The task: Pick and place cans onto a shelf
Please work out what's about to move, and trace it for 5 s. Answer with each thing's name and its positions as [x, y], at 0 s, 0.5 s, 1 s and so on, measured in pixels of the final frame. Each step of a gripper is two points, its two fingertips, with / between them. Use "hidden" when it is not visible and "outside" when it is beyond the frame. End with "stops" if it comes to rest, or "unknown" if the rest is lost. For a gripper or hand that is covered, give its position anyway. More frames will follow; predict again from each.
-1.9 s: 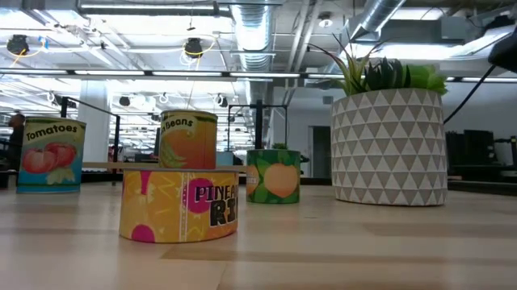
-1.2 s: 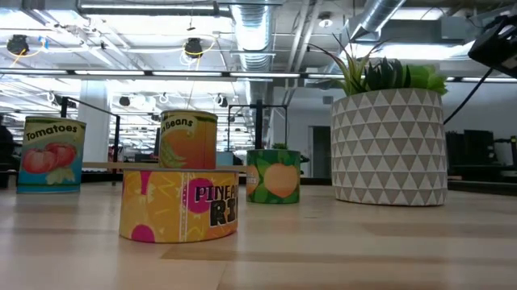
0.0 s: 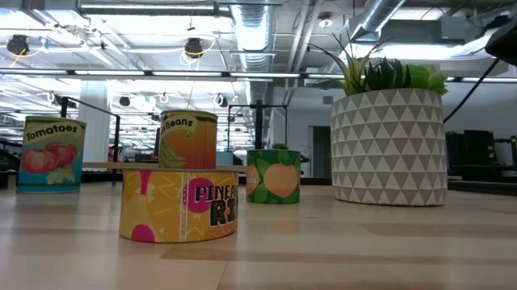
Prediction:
yellow pineapple can: [179, 205] [179, 205] [179, 205] [179, 205] [179, 205] [179, 205] [179, 205] [179, 205] [181, 204] [187, 199] [194, 193]
pink-orange can with circle pattern: hidden [58, 175] [58, 175] [58, 175] [58, 175] [58, 175] [70, 176] [105, 175] [141, 172] stops
robot's left gripper: outside outside outside outside outside outside outside [56, 164]/[56, 164] [135, 182]/[135, 182] [193, 146]/[193, 146] [4, 46]/[4, 46]
robot's right gripper: outside outside outside outside outside outside outside outside outside outside [502, 71]/[498, 72]

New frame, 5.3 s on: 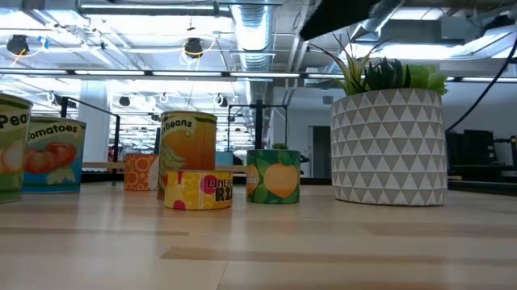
blue tomatoes can: [51, 155] [51, 155] [51, 155] [51, 155] [51, 155] [52, 155] [55, 155] [57, 155] [139, 101] [147, 120] [141, 128]
pink-orange can with circle pattern: [142, 172] [142, 172] [142, 172] [142, 172] [142, 172] [142, 172] [142, 172] [142, 172] [166, 172] stops
robot's left gripper: [121, 2]/[121, 2] [155, 48]/[155, 48] [151, 84]/[151, 84] [102, 97]/[102, 97] [98, 113]/[98, 113] [77, 121]/[75, 119] [66, 133]/[64, 131] [66, 127]/[66, 127] [133, 74]/[133, 74] [143, 98]/[143, 98] [129, 122]/[129, 122]
robot's right gripper: [300, 42]/[300, 42] [237, 67]/[238, 68] [257, 80]/[257, 82] [259, 87]/[259, 87] [275, 102]/[275, 103] [280, 105]/[280, 105] [280, 105]/[280, 105] [282, 106]/[282, 106] [287, 108]/[287, 108] stops

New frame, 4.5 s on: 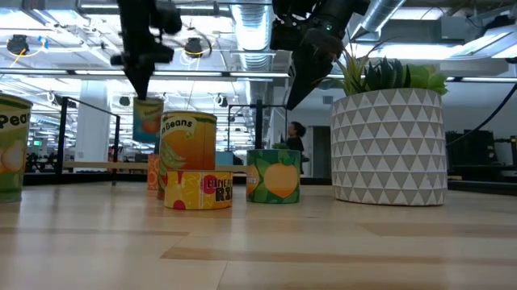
blue tomatoes can: [147, 120] [141, 128] [134, 136] [129, 143] stops
tall green peaches can: [10, 148] [10, 148] [10, 148] [10, 148] [10, 148] [10, 148] [10, 148] [10, 148] [10, 148] [11, 147] [26, 136]
robot's left gripper: [143, 98]/[143, 98] [129, 122]/[129, 122] [124, 121]/[124, 121] [127, 113]/[129, 114] [137, 87]/[139, 85] [71, 86]/[71, 83] [30, 85]/[28, 81] [4, 97]/outside outside outside [28, 99]/[28, 99]
robot's right gripper: [288, 106]/[287, 107] [288, 106]/[288, 107] [289, 109]/[289, 109] [294, 118]/[294, 119] [280, 89]/[280, 90] [282, 80]/[282, 81] [283, 70]/[283, 71] [284, 62]/[284, 63] stops

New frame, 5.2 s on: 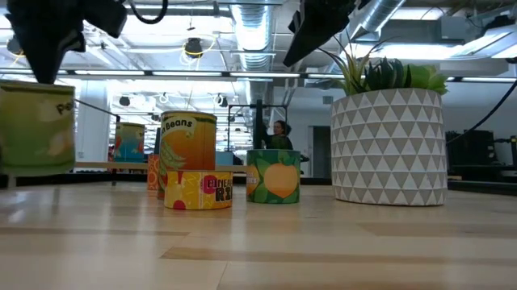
tall green peaches can: [36, 129] [103, 120] [111, 120] [115, 126] [116, 126] [117, 129] [118, 132] [116, 134] [113, 136] stops
robot's left gripper: [47, 89]/[47, 89] [106, 89]/[106, 89] [114, 93]/[114, 93] [116, 100]/[116, 100] [116, 100]/[116, 100] [118, 105]/[118, 105] [117, 109]/[117, 109] [117, 109]/[117, 109] [112, 111]/[112, 111] [108, 113]/[109, 114] [116, 103]/[117, 103]
robot's right gripper: [288, 61]/[287, 62] [293, 65]/[292, 66] [298, 69]/[298, 69] [300, 70]/[299, 71] [301, 70]/[300, 71] [301, 70]/[300, 71] [301, 70]/[300, 71] [303, 71]/[302, 72] stops

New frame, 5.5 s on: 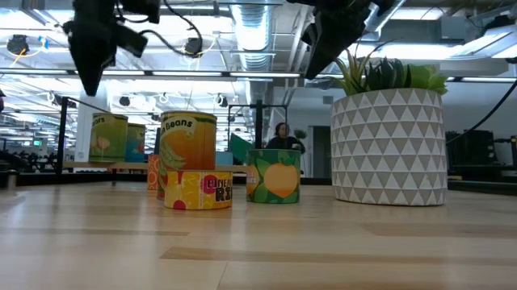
robot's left gripper: [92, 96]/[91, 96] [105, 124]/[104, 125] [107, 120]/[107, 122] [123, 111]/[123, 112] [157, 87]/[158, 87] [198, 97]/[197, 95] [197, 114]/[195, 112] [203, 103]/[200, 100] [201, 104]/[198, 101] [202, 130]/[200, 127] [197, 129]/[196, 129]
robot's right gripper: [310, 75]/[309, 76] [307, 74]/[306, 75] [307, 74]/[307, 75] [307, 74]/[307, 75] [291, 44]/[291, 45] [334, 54]/[334, 54] [394, 37]/[394, 37] [442, 42]/[441, 41] [443, 50]/[443, 50] stops

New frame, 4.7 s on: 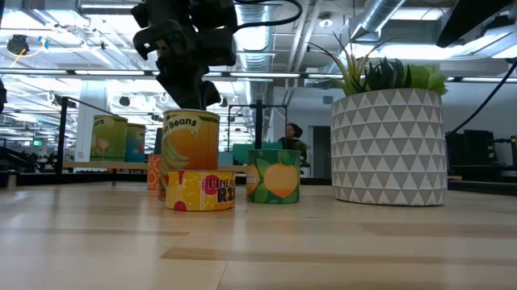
tall orange beans can: [190, 155] [191, 146] [189, 122] [174, 131] [170, 134] [165, 141] [168, 143] [169, 143] [168, 143] [165, 143] [163, 144]
robot's left gripper: [200, 131]/[198, 129] [200, 115]/[200, 115] [195, 94]/[195, 94] [177, 109]/[177, 109] [171, 111]/[171, 111] [167, 118]/[167, 118] [168, 122]/[168, 122] [183, 111]/[184, 110] [183, 123]/[183, 123] [174, 126]/[174, 127] [174, 126]/[175, 127]

